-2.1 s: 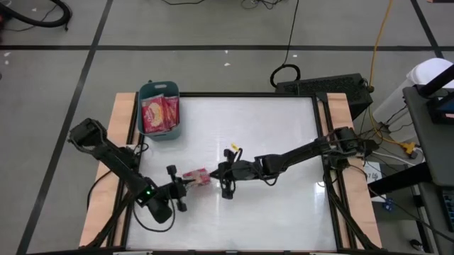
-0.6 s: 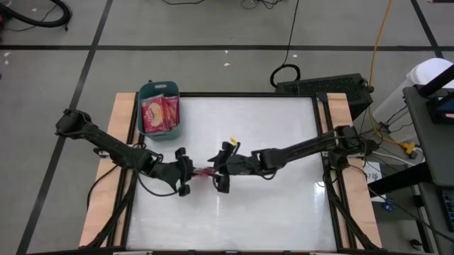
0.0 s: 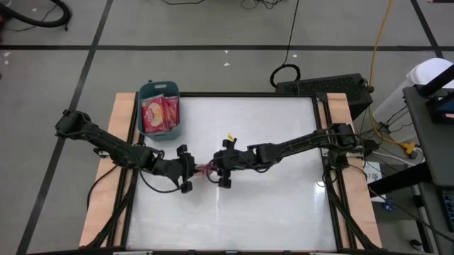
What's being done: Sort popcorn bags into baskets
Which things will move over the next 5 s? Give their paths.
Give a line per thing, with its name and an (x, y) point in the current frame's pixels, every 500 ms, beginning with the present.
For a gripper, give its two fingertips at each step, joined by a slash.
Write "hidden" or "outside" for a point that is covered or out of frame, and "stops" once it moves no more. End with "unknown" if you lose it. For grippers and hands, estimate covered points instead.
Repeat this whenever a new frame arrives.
red popcorn bag: (204, 170) (205, 172) (205, 175) (206, 177) (222, 167) (228, 167) (230, 169) (227, 163) (221, 157) (218, 162) (214, 166)
robot's left gripper: (203, 169)/(203, 170) (200, 162)/(202, 172) (190, 160)/(193, 169) (190, 170)/(191, 178) (199, 171)/(199, 183) (213, 164)/(213, 183) (213, 170)/(212, 181) (216, 166)/(216, 168) (208, 158)/(208, 160) (199, 161)/(199, 163) (201, 166)/(201, 167)
robot's right gripper: (211, 169)/(212, 162) (216, 167)/(216, 165) (225, 173)/(225, 172) (226, 178)/(226, 177) (240, 166)/(240, 165) (247, 167)/(247, 166) (245, 168)/(244, 166) (239, 163)/(241, 156) (238, 165)/(242, 154) (233, 167)/(237, 157) (220, 169)/(223, 158)

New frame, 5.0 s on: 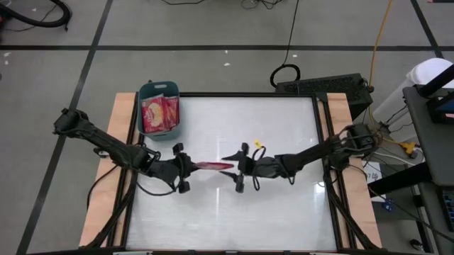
red popcorn bag: (214, 166) (213, 165) (218, 161) (224, 160) (225, 162) (222, 159) (205, 145) (173, 120) (157, 109) (155, 110) (156, 113)
robot's left gripper: (201, 166)/(201, 167) (203, 165)/(204, 168) (200, 162)/(202, 171) (207, 158)/(208, 169) (222, 156)/(223, 170) (225, 162)/(225, 164) (206, 146)/(206, 147) (173, 115)/(173, 116) (152, 112)/(153, 112) stops
robot's right gripper: (220, 169)/(223, 158) (216, 165)/(216, 164) (223, 161)/(223, 160) (228, 160)/(228, 159) (228, 162)/(228, 161) (228, 161)/(228, 160) (229, 155)/(231, 147) (230, 153)/(232, 146) (229, 164)/(230, 156) (230, 168)/(231, 160) (231, 170)/(231, 162)

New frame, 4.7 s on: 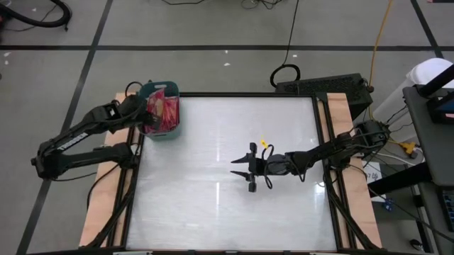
robot's left gripper: (152, 114)/(153, 115) (145, 110)/(150, 112) (151, 108)/(156, 111) (173, 124)/(173, 125) (183, 138)/(183, 139) (185, 146)/(185, 146) (184, 149)/(184, 149) (181, 149)/(181, 150) (177, 150)/(177, 150) stops
robot's right gripper: (231, 170)/(231, 162) (231, 170)/(231, 162) (231, 170)/(232, 162) (241, 161)/(241, 160) (256, 153)/(256, 153) (265, 154)/(265, 154) (272, 153)/(272, 153) (276, 150)/(276, 150) (281, 148)/(281, 148) (282, 150)/(282, 150) (283, 154)/(283, 154)

